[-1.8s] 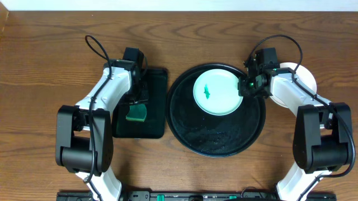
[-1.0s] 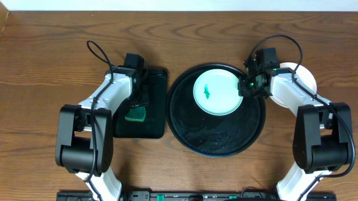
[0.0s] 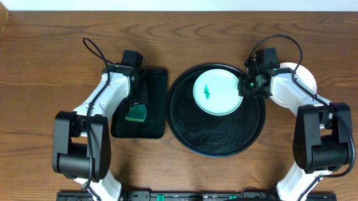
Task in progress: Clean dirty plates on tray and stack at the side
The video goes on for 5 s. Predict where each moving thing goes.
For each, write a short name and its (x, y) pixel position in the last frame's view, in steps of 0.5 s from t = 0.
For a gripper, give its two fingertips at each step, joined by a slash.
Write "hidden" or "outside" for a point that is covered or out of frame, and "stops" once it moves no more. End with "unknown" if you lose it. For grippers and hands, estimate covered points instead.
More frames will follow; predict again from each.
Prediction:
green sponge: (136, 107) (136, 107) (136, 107) (136, 107) (135, 101) (134, 94) (132, 87) stops
robot's left gripper: (129, 102)/(141, 101) (130, 103)/(141, 102) (131, 105)/(142, 104) (135, 106)/(139, 105) (135, 96)/(137, 96) (130, 80)/(131, 80) (129, 82)/(131, 82) (129, 82)/(131, 82) (129, 82)/(131, 82) (129, 84)/(131, 83) (126, 77)/(128, 76)

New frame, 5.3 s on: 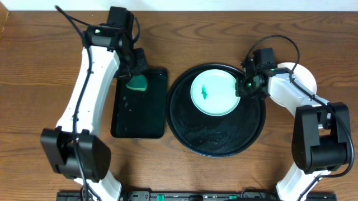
green sponge: (136, 75) (174, 71) (195, 81) (197, 85) (196, 86) (196, 86) (196, 86) (194, 88) stops
robot's left gripper: (137, 71)/(138, 71) (175, 67)/(177, 67) (199, 79)/(200, 79) (197, 79)/(199, 79) (196, 82)/(197, 82) (196, 81)/(197, 81) (196, 81)/(198, 81) (193, 84)/(194, 84) (193, 85)/(194, 85) (193, 86)/(194, 86) (195, 87)/(196, 87)
robot's right gripper: (238, 90)/(238, 90) (236, 90)/(236, 90) (233, 91)/(233, 91) stops

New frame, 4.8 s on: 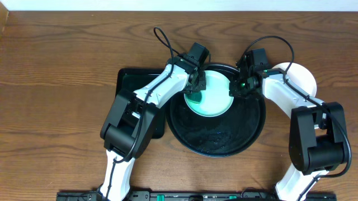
green sponge: (195, 90) (195, 90) (198, 91) (201, 92) (205, 88) (206, 83) (200, 86) (200, 88) (197, 90) (194, 92) (195, 94)
robot's left gripper: (194, 87)/(196, 87) (196, 88)/(197, 88) (200, 89)/(202, 89) (205, 92)/(206, 92) (210, 92)/(211, 92) (205, 78)/(206, 78) (201, 84)/(202, 84) (200, 85)/(201, 85) (196, 86)/(197, 86) (194, 90)/(196, 90) (196, 91)/(197, 91)

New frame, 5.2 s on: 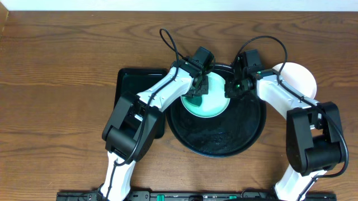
green sponge: (195, 94) (199, 93) (204, 92) (200, 90) (193, 91) (186, 93) (187, 94) (193, 94) (193, 88) (187, 86) (189, 93)
robot's left gripper: (196, 91)/(197, 91) (201, 92)/(202, 92) (208, 96)/(209, 96) (201, 87)/(202, 87) (186, 87)/(187, 87) (184, 89)/(185, 89) (188, 91)/(189, 91) (195, 91)/(196, 91) (199, 88)/(200, 88) (185, 82)/(186, 82) (185, 88)/(186, 88)

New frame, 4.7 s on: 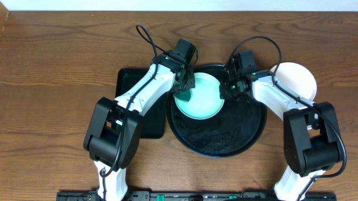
green sponge: (183, 88) (192, 96) (197, 100) (197, 94) (188, 85) (190, 92) (190, 94) (188, 95) (186, 95) (191, 92) (196, 90)
robot's left gripper: (183, 85)/(184, 85) (191, 93)/(193, 93) (197, 99)/(198, 99) (202, 96)/(203, 96) (187, 81)/(188, 81) (188, 90)/(189, 90) (203, 95)/(205, 95) (194, 89)/(195, 89) (185, 92)/(186, 92) (202, 99)/(203, 99) (199, 91)/(201, 91)

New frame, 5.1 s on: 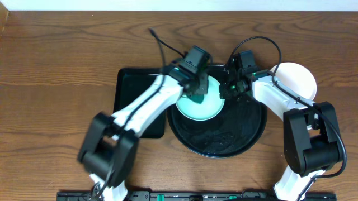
green sponge: (197, 89) (178, 87) (167, 85) (167, 85) (168, 85) (176, 83) (187, 83) (181, 88) (139, 82) (133, 95) (134, 103)
light green plate: (200, 97) (200, 97) (200, 97) (201, 97) (206, 93) (222, 87) (237, 82) (237, 82) (231, 84) (224, 86) (222, 86)
robot's left gripper: (197, 85)/(199, 85) (172, 80)/(173, 80) (166, 81)/(168, 81) (166, 81)/(168, 81) (167, 80)/(168, 80) (177, 75)/(178, 74) (191, 77)/(193, 77) (182, 86)/(184, 86) (136, 78)/(138, 78) (134, 98)/(135, 97) (132, 100)/(137, 100)
robot's right gripper: (222, 92)/(222, 92) (220, 91)/(224, 91) (223, 91)/(224, 91) (222, 92)/(222, 92) (230, 89)/(230, 89) (247, 83)/(247, 83) (262, 84)/(262, 84) (263, 84)/(263, 84) (256, 84)/(256, 84) (247, 85)/(247, 85) (247, 85)/(247, 85)

